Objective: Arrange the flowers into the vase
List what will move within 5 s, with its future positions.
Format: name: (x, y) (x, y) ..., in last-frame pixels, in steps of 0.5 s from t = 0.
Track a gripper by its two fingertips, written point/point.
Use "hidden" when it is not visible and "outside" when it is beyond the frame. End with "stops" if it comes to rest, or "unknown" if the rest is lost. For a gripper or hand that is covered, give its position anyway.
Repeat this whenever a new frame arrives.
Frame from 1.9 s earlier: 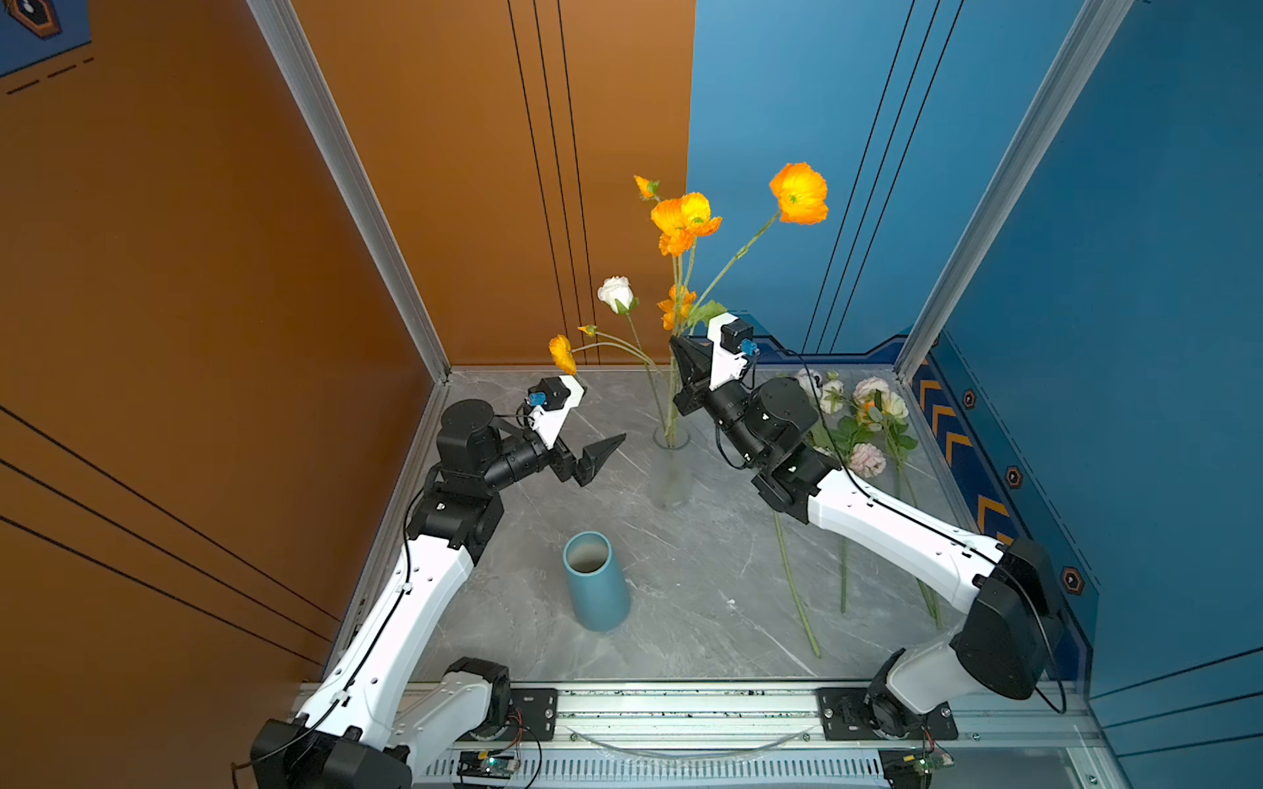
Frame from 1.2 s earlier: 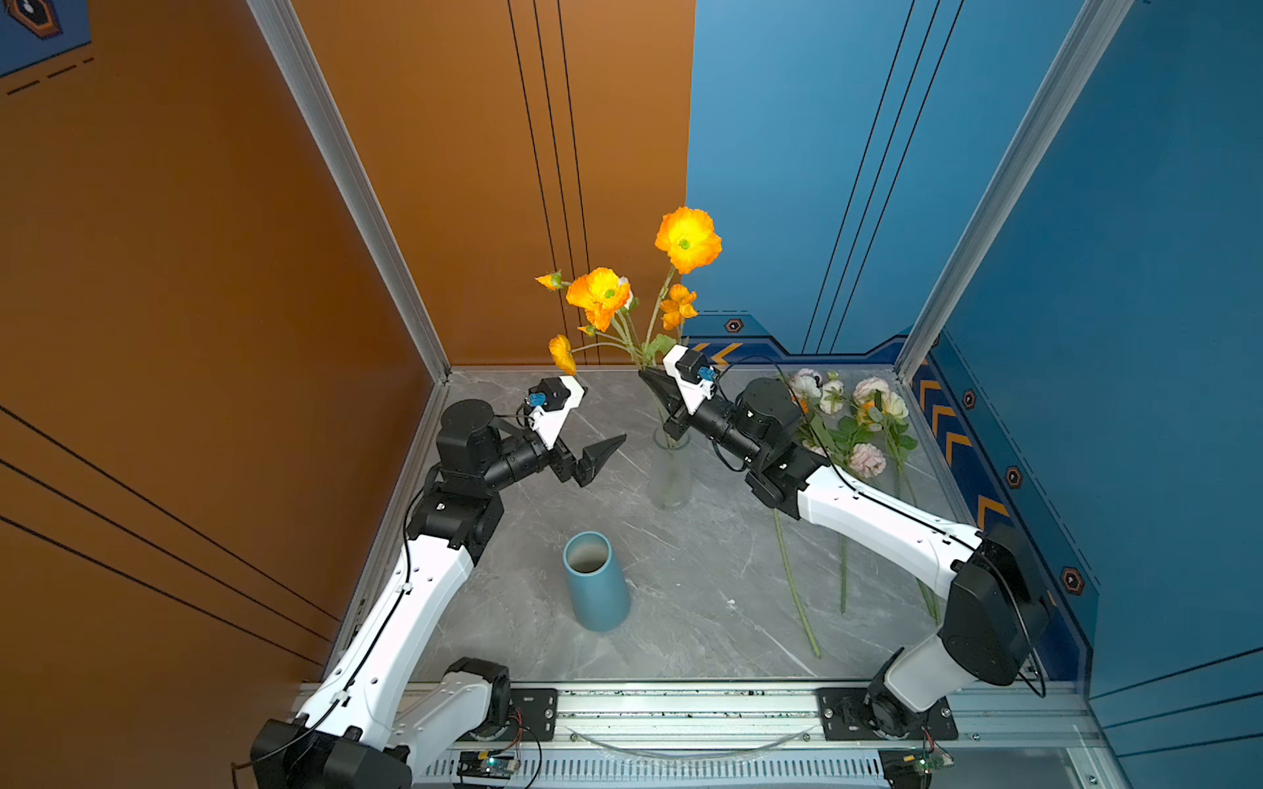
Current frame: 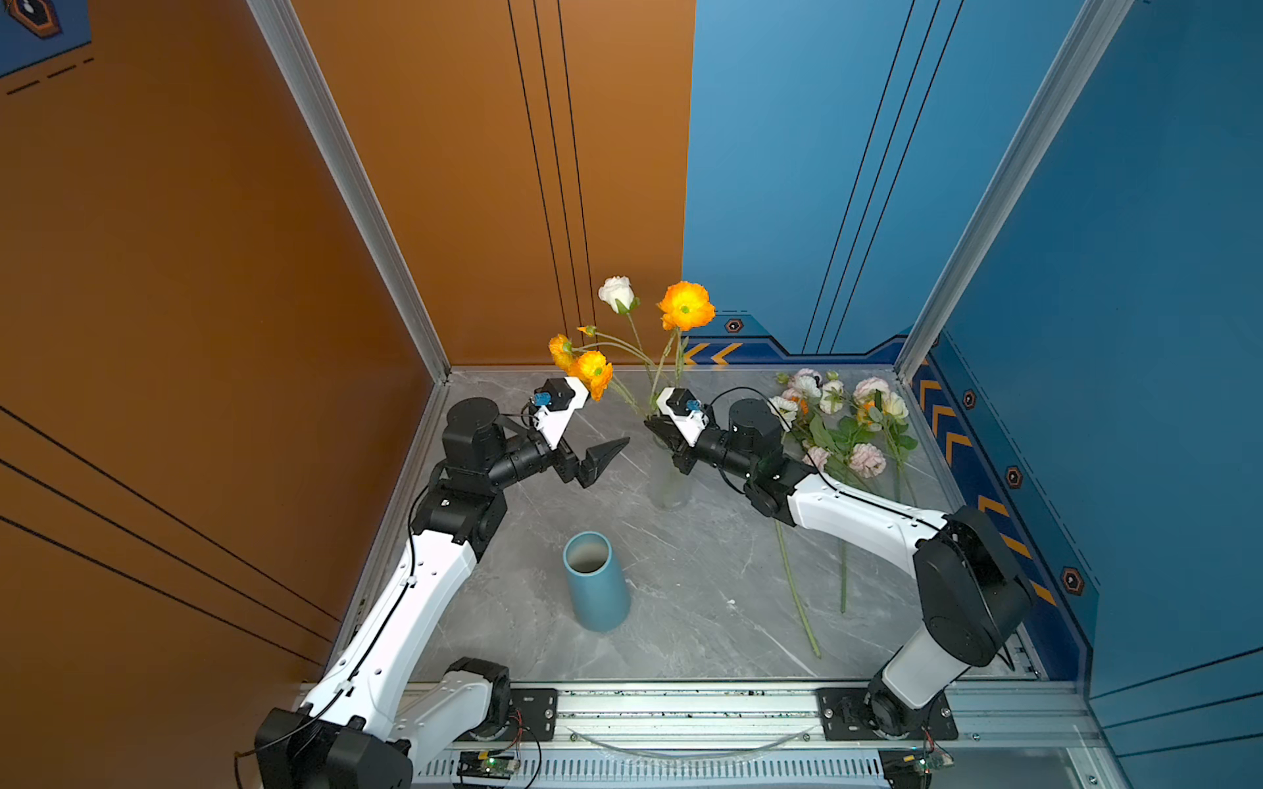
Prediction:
orange poppy stem: (635, 379) (624, 406) (629, 410) (665, 416) (662, 423) (641, 425) (614, 420) stops
robot's left gripper: (593, 394)/(628, 439) (594, 395)/(629, 440) (595, 401)/(631, 443) (574, 432)/(614, 471) (563, 442)/(605, 481) (568, 443)/(608, 481) (570, 457)/(609, 501) (550, 505)/(592, 550) (588, 544)/(618, 600) (650, 505)/(674, 570) (669, 495)/(687, 561)
robot's right gripper: (646, 422)/(649, 418) (644, 429)/(655, 414) (649, 429)/(676, 397) (673, 430)/(710, 396) (659, 420)/(699, 389) (673, 444)/(712, 410) (726, 460)/(770, 441) (763, 495)/(796, 497) (771, 506)/(791, 509) (771, 512)/(782, 514) (774, 514)/(775, 514)

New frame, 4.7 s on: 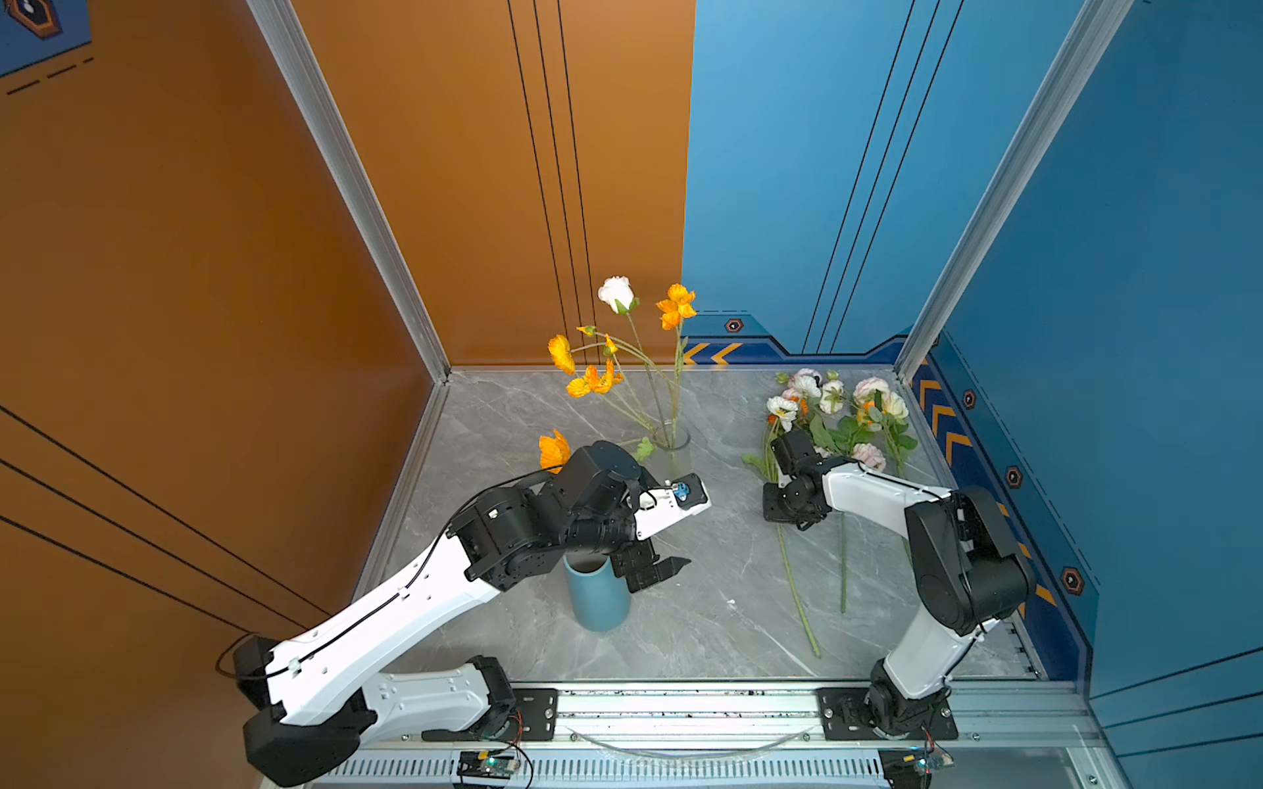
white poppy stem: (787, 493) (786, 484) (789, 441) (825, 341) (866, 266) (845, 271) (809, 304) (781, 334) (759, 347) (749, 349) (748, 349)
robot's left gripper: (665, 496)/(686, 562) (670, 475)/(687, 537) (695, 463)/(704, 526) (682, 456)/(695, 520) (676, 446)/(693, 508) (662, 431)/(684, 490) stops
robot's right gripper: (774, 514)/(778, 514) (771, 512)/(772, 512) (772, 482)/(773, 482) (767, 392)/(768, 392) (787, 320)/(788, 320) (753, 320)/(755, 320) (728, 350)/(729, 350) (711, 378)/(713, 378) (693, 396)/(694, 397) (683, 401)/(699, 404) (693, 404)/(727, 410)

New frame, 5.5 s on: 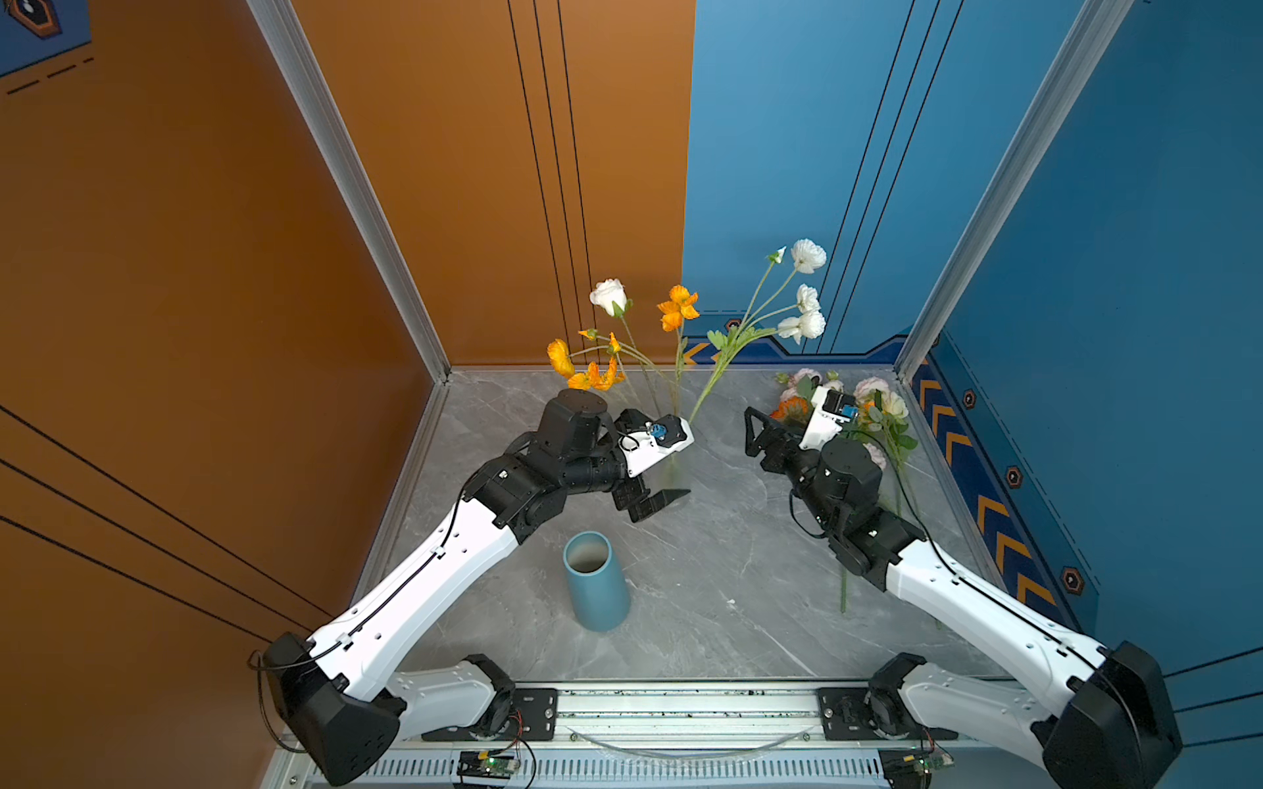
orange sunflower: (825, 452) (825, 452) (825, 452) (830, 450) (839, 431) (842, 381) (844, 314) (774, 277) (731, 290) (697, 306) (682, 338)
robot's left gripper: (666, 433)/(687, 492) (720, 480)/(731, 544) (721, 486)/(732, 550) (720, 483)/(732, 546) (719, 482)/(731, 545) (711, 474)/(724, 537) (675, 429)/(697, 491) (671, 423)/(694, 484) (662, 419)/(687, 479) (656, 412)/(683, 472) (653, 411)/(679, 469)
robot's right gripper: (749, 411)/(788, 421) (866, 471)/(905, 482) (857, 492)/(885, 495) (857, 490)/(871, 491) (852, 476)/(853, 476) (852, 440)/(854, 440) (818, 390)/(820, 390) (737, 364)/(739, 364) (706, 359)/(708, 359) (688, 370)/(690, 370) (680, 388)/(681, 388)

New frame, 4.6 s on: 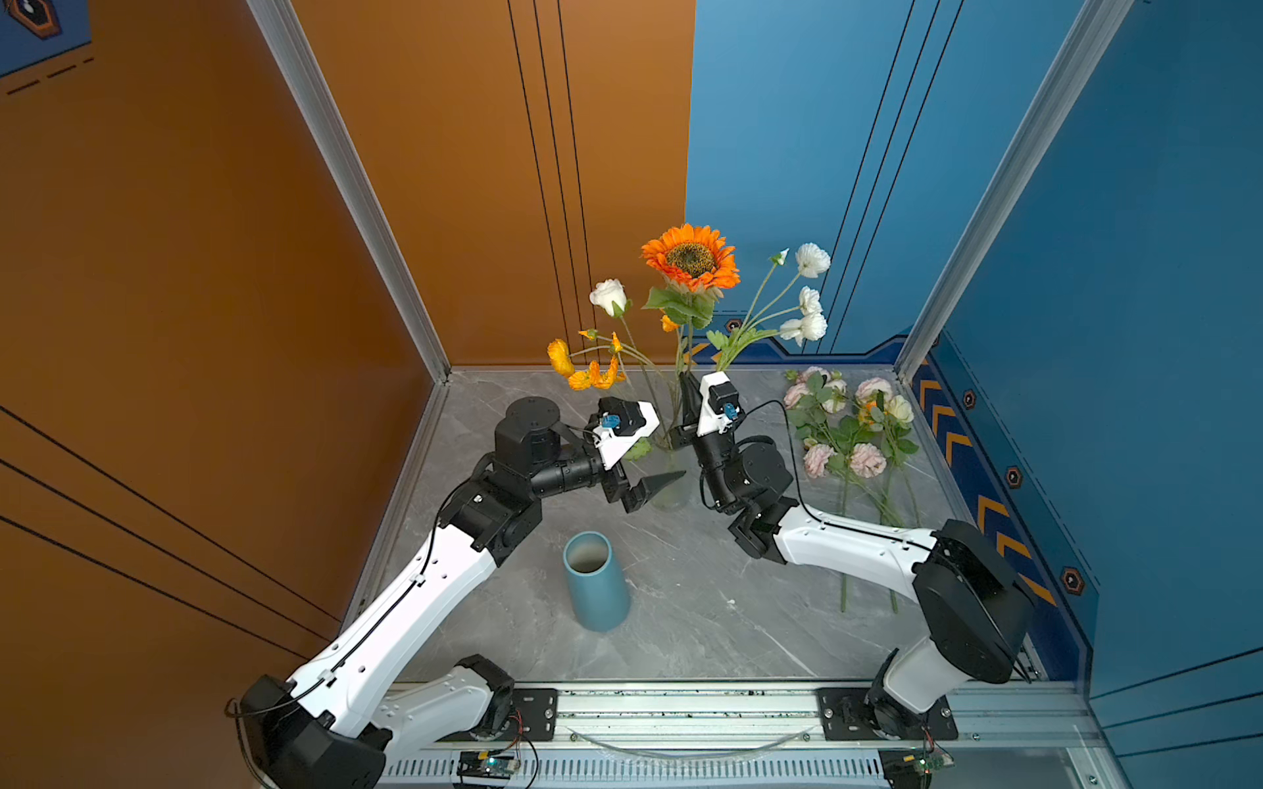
orange poppy stem: (606, 412) (606, 412) (606, 412) (606, 412) (606, 412) (606, 412) (606, 412) (606, 411) (607, 407) (605, 395) (619, 359)
white poppy stem: (748, 349) (748, 349) (748, 349) (748, 349) (748, 349) (748, 349) (748, 349) (748, 349) (751, 347) (750, 333) (757, 299)
orange sunflower: (689, 310) (681, 346) (703, 390) (736, 422) (745, 423) (746, 424) (746, 424) (740, 415) (741, 393) (744, 381) (747, 355)
clear glass vase: (671, 467) (671, 467) (671, 467) (671, 467) (671, 467) (671, 467) (671, 467) (671, 467) (672, 465) (669, 448) (669, 403)
white rose: (634, 361) (634, 361) (632, 362) (631, 363) (631, 363) (631, 363) (631, 363) (631, 363) (632, 361) (628, 346) (630, 307)
small orange flower stem: (635, 367) (635, 367) (635, 367) (635, 367) (635, 367) (635, 367) (635, 367) (635, 367) (638, 365) (634, 351) (640, 310)
robot's left gripper: (656, 412)/(682, 471) (652, 410)/(679, 468) (648, 408)/(675, 465) (647, 407)/(674, 465) (646, 405)/(673, 463) (644, 403)/(673, 462) (645, 405)/(674, 464) (643, 431)/(671, 494) (635, 431)/(663, 491) stops
robot's right gripper: (684, 374)/(686, 373) (680, 395)/(682, 395) (675, 412)/(686, 408) (662, 427)/(704, 414) (667, 441)/(722, 421) (681, 487)/(730, 463) (669, 500)/(716, 476) (676, 477)/(722, 459) (647, 449)/(689, 430) (653, 442)/(680, 428) (654, 364)/(682, 354)

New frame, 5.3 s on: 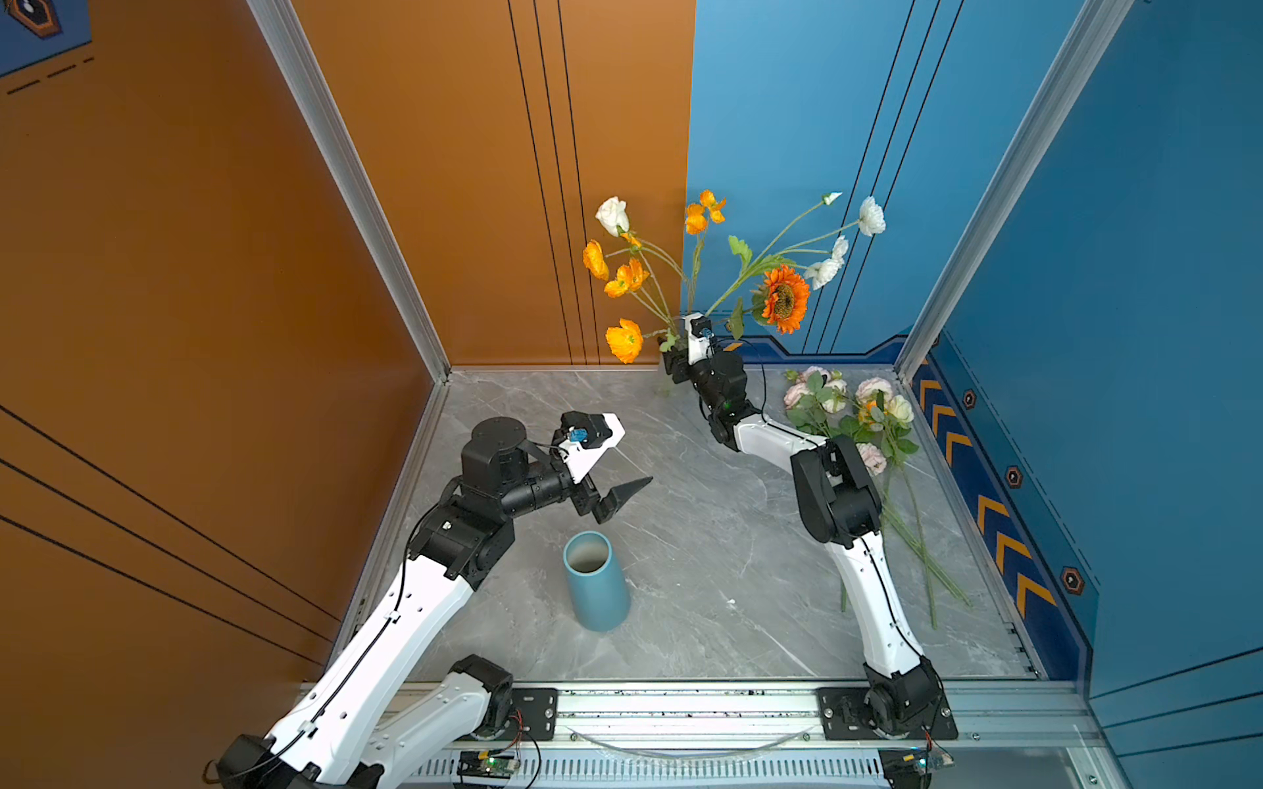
white poppy stem: (774, 272) (754, 276) stops
robot's left gripper: (618, 423)/(649, 478) (617, 421)/(649, 475) (616, 421)/(647, 474) (614, 420)/(646, 473) (610, 418)/(643, 472) (543, 474)/(594, 507) (545, 552)/(593, 563) (545, 544)/(596, 555) (562, 543)/(617, 569) (564, 545)/(616, 569) (573, 546)/(615, 566)
robot's right gripper: (662, 336)/(688, 328) (652, 351)/(677, 342) (647, 351)/(682, 338) (652, 366)/(691, 352) (666, 404)/(707, 389) (670, 452)/(717, 431) (691, 568)/(735, 536) (704, 575)/(748, 545) (698, 580)/(742, 549) stops

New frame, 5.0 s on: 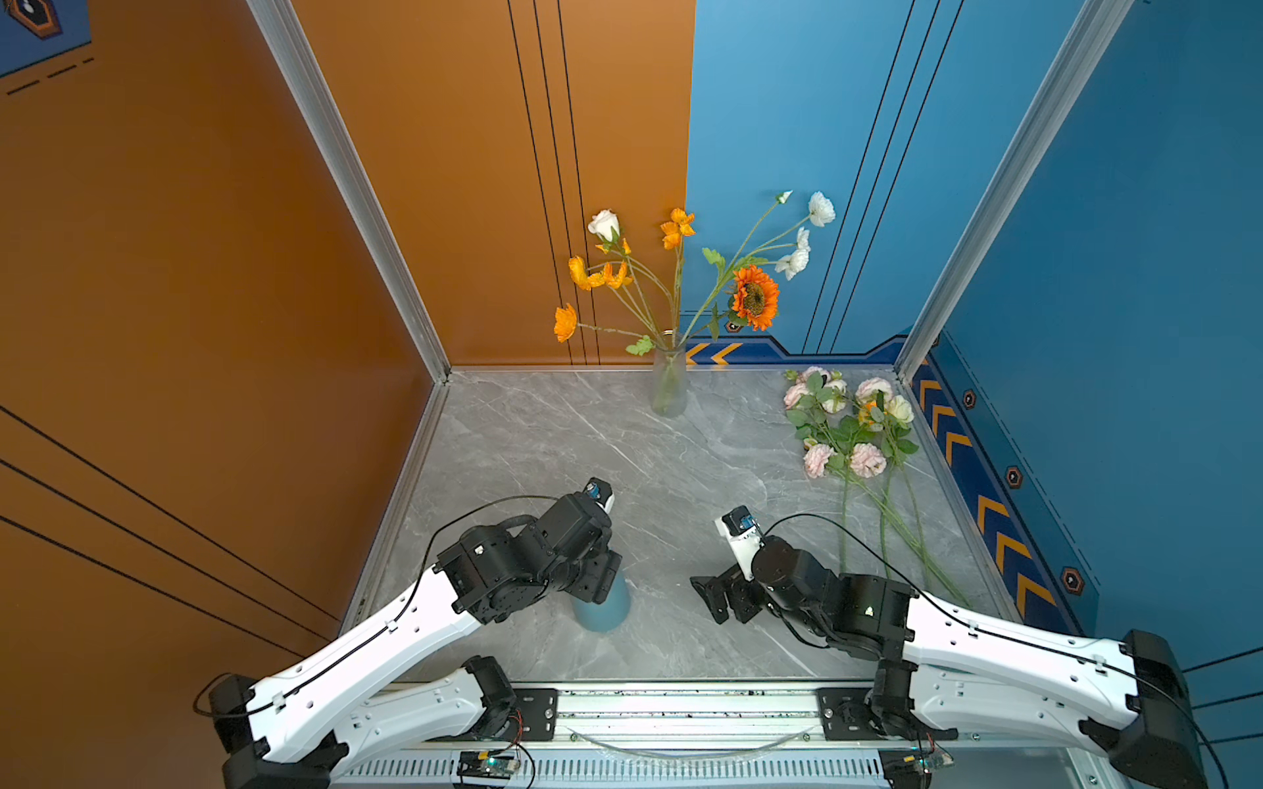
teal vase: (596, 580) (614, 564) (644, 504) (664, 477) stops
robot's left gripper: (573, 546)/(615, 566) (596, 517)/(638, 541) (626, 462)/(666, 481) (657, 436)/(694, 454) (659, 429)/(700, 448) (662, 416)/(709, 439) (674, 389)/(716, 433) (726, 490)/(736, 556) (723, 467)/(738, 532) (719, 463)/(736, 527) (715, 459)/(733, 521)
robot's right gripper: (693, 581)/(736, 550) (702, 564)/(746, 537) (730, 532)/(776, 513) (739, 525)/(785, 509) (740, 525)/(785, 509) (740, 525)/(785, 510) (772, 512)/(821, 512) (839, 494)/(868, 504) (833, 497)/(851, 503) (832, 504)/(842, 507) (833, 491)/(834, 491)

